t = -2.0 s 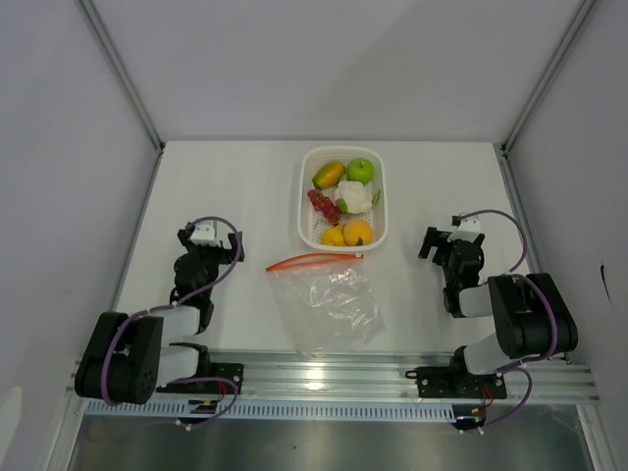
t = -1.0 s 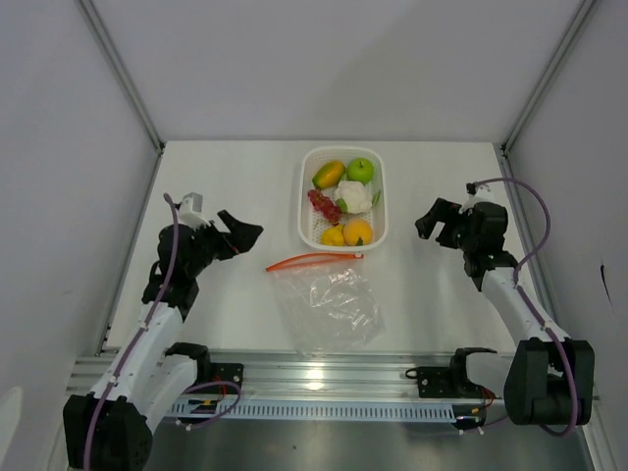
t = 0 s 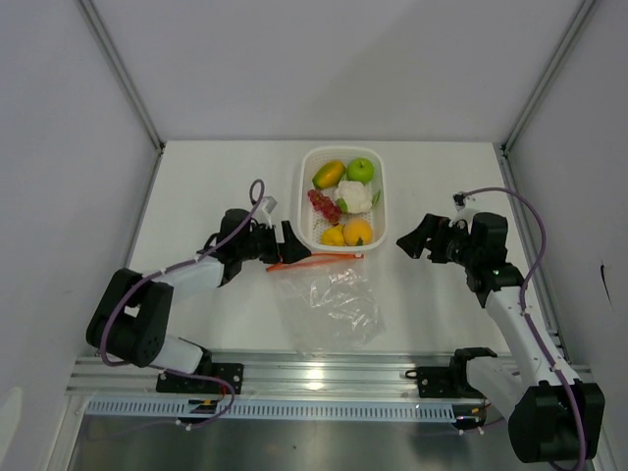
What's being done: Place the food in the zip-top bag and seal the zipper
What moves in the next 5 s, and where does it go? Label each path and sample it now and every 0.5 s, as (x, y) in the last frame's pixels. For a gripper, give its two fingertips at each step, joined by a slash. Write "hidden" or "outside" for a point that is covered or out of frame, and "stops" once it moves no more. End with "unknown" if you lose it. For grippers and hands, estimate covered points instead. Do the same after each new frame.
clear zip-top bag with orange zipper: (327, 300) (343, 313) (351, 320) (351, 321) (352, 313) (352, 301) (353, 289) (368, 305) stops
robot's left gripper: (288, 252)/(310, 252) (306, 271)/(316, 274) (317, 284)/(317, 284) (311, 278)/(328, 286) (336, 300)/(336, 300) (345, 293)/(345, 293) (347, 260)/(347, 260) (355, 279)/(355, 279) (358, 274)/(358, 274) stops
robot's right gripper: (398, 241)/(423, 243) (399, 243)/(424, 246) (392, 252)/(417, 256) (381, 258)/(408, 263) (387, 261)/(415, 268) (390, 254)/(416, 266) (358, 253)/(387, 266) (360, 254)/(385, 268) (363, 260)/(386, 274) (357, 263)/(380, 277) (362, 268)/(373, 275)

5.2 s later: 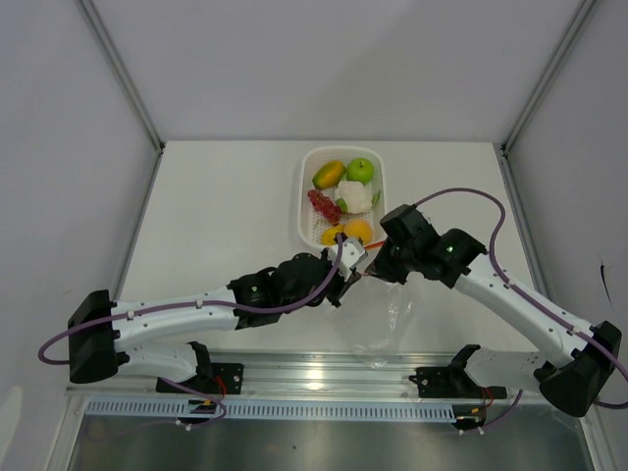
clear zip-top bag with orange zipper: (371, 306) (376, 292) (394, 275) (420, 257) (436, 248) (436, 238) (435, 236) (435, 236) (435, 236) (435, 239) (437, 244)
robot's left gripper: (360, 275)/(360, 275) (340, 262)/(363, 293) (337, 237)/(363, 260) (343, 191)/(369, 199) (337, 194)/(363, 188) (332, 204)/(353, 188) (335, 208)/(351, 188) (341, 204)/(354, 186) (348, 198)/(352, 192) (346, 205)/(347, 205) (347, 190)/(348, 189)
robot's right gripper: (368, 269)/(369, 271) (377, 264)/(377, 264) (400, 257)/(400, 257) (440, 228)/(440, 228) (440, 223)/(440, 223) (449, 219)/(449, 219) (449, 217)/(449, 217) (449, 219)/(449, 219) (450, 217)/(450, 217) (449, 220)/(449, 220) (448, 225)/(448, 225)

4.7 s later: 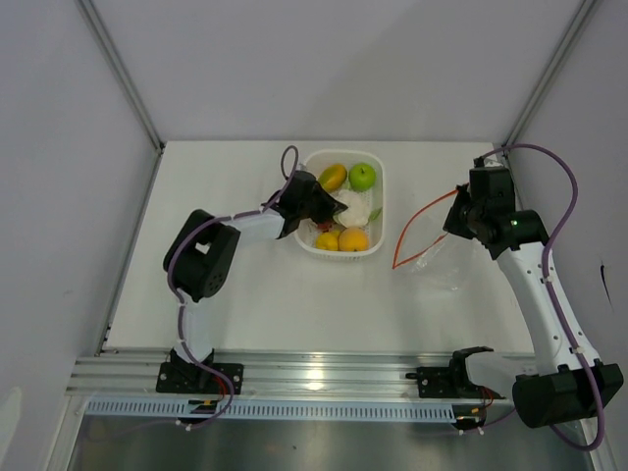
clear zip-top bag with orange zipper: (436, 242) (437, 245) (436, 246) (445, 249) (441, 251) (438, 249) (406, 252) (400, 258) (401, 257) (403, 252) (403, 253)
white cauliflower with green leaves: (352, 209) (371, 195) (405, 230) (397, 235) (403, 236) (411, 255) (409, 262) (403, 271) (405, 271) (403, 262) (401, 266)
robot's left gripper: (344, 208)/(344, 208) (354, 177)/(354, 177) (392, 227)/(393, 228) (383, 236)/(384, 236) (394, 234)/(395, 234) (397, 250)/(404, 254) (384, 233)/(402, 244) (370, 224)/(390, 234) (367, 237)/(380, 243) (390, 248)/(390, 248) (412, 247)/(412, 247)
robot's right gripper: (449, 223)/(449, 223) (446, 225)/(446, 225) (441, 226)/(441, 226) (428, 223)/(428, 223) (421, 224)/(421, 224) (419, 219)/(419, 219) (416, 228)/(416, 228) (416, 229)/(416, 229) (417, 231)/(417, 231) (423, 230)/(423, 230) (424, 233)/(424, 233)

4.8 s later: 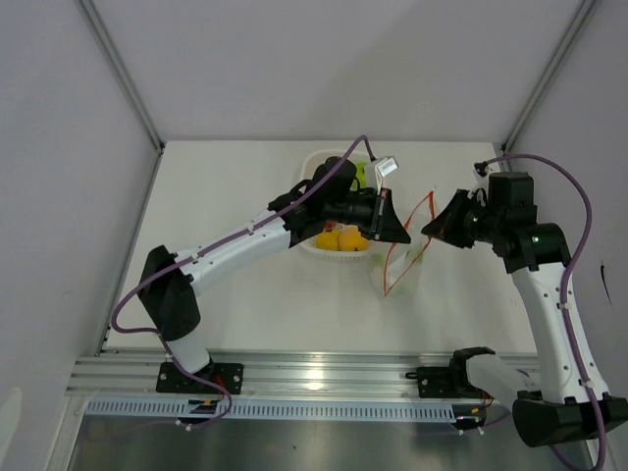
clear zip-top bag with orange zipper: (402, 250) (405, 256) (412, 254) (425, 249) (428, 256) stops
white cauliflower with green leaves: (398, 261) (405, 271) (411, 271) (422, 266) (431, 277) stops
robot's left gripper: (410, 240)/(410, 240) (401, 252)/(401, 252) (395, 249)/(395, 249) (393, 249)/(393, 249) (398, 243)/(401, 244) (372, 199)/(399, 211) (332, 148)/(361, 150) (318, 204)/(343, 197) (317, 213)/(340, 201) (321, 212)/(340, 199) (316, 227)/(335, 215)
robot's right gripper: (424, 229)/(424, 229) (434, 229)/(434, 229) (435, 234)/(435, 234) (449, 241)/(449, 241) (460, 236)/(460, 236) (454, 236)/(454, 236) (450, 233)/(450, 233) (445, 232)/(445, 232) (442, 235)/(442, 235) stops

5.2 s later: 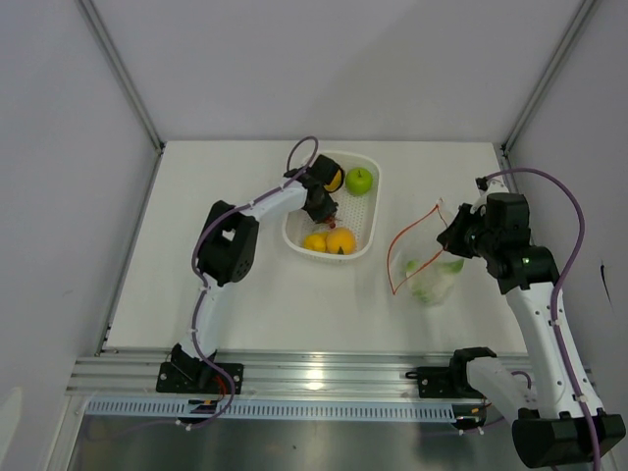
white cauliflower with green leaves: (433, 280) (433, 280) (433, 280) (433, 280) (432, 279) (431, 277) (430, 275) (433, 273) (433, 273) (428, 266) (428, 266)
bunch of red grapes: (323, 211) (329, 217) (338, 229) (341, 207) (379, 181) (395, 209) (408, 237) (397, 262) (396, 265) (396, 271) (395, 272)
white perforated basket: (333, 206) (334, 209) (341, 224) stops
orange-green mango: (329, 181) (329, 180) (333, 193) (333, 195) (332, 198) (332, 198) (332, 198) (332, 198) hidden hidden (332, 198)
green apple: (359, 182) (360, 184) (363, 197) (364, 199) (364, 199) (364, 199) (364, 199) hidden (364, 199) stops
orange with leaf: (341, 241) (343, 247) (352, 264) stops
yellow lemon: (315, 242) (314, 245) (321, 263) stops
robot's left gripper: (325, 221)/(330, 218) (333, 229)/(336, 228) (340, 244)/(343, 242) (342, 216)/(345, 215) (373, 193)/(375, 193) (398, 247)/(400, 248) (406, 247)/(410, 248) (395, 237)/(424, 246) (354, 216)/(388, 225) (380, 229)/(395, 236) (385, 246)/(398, 254)
robot's right gripper: (439, 237)/(439, 237) (440, 237)/(440, 237) (440, 238)/(440, 238) (437, 235)/(437, 235) (432, 229)/(432, 229) (433, 225)/(433, 225) (433, 224)/(433, 224) (430, 224)/(430, 224) (435, 226)/(435, 226) stops

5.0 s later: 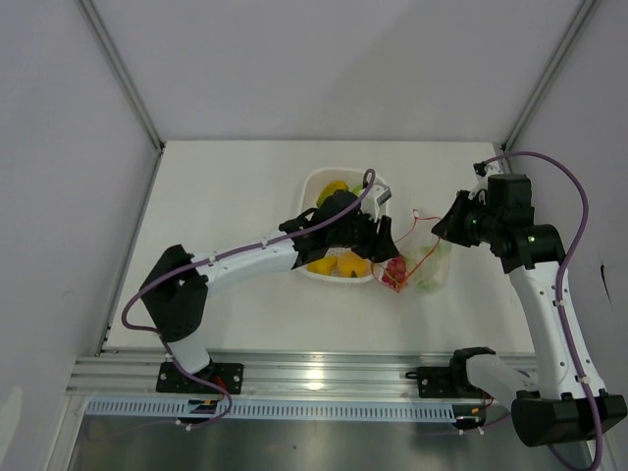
clear zip-top bag with orange zipper: (413, 255) (420, 253) (434, 248) (440, 249) (435, 253) (432, 256) stops
white cauliflower with green leaves: (428, 266) (431, 264) (440, 254) (447, 258) (448, 267) stops
bunch of red grapes: (394, 272) (404, 273) (426, 273) (432, 271) (426, 272) (425, 273) (423, 272) (421, 271) stops
robot's left gripper: (384, 245)/(398, 253) (401, 247)/(401, 247) (435, 238)/(435, 238) (414, 244)/(414, 244) (409, 240)/(416, 242) (379, 196)/(404, 211) (342, 176)/(366, 188) (327, 183)/(349, 200) (321, 179)/(340, 197) (324, 190)/(341, 211) (331, 197)/(340, 208)
robot's right gripper: (434, 229)/(434, 229) (440, 229)/(440, 229) (462, 218)/(462, 218) (469, 223)/(469, 223) (466, 227)/(466, 227) (461, 233)/(461, 233) (458, 230)/(458, 230) (454, 231)/(454, 231) (451, 233)/(451, 233) (447, 235)/(447, 235) (446, 237)/(446, 237)

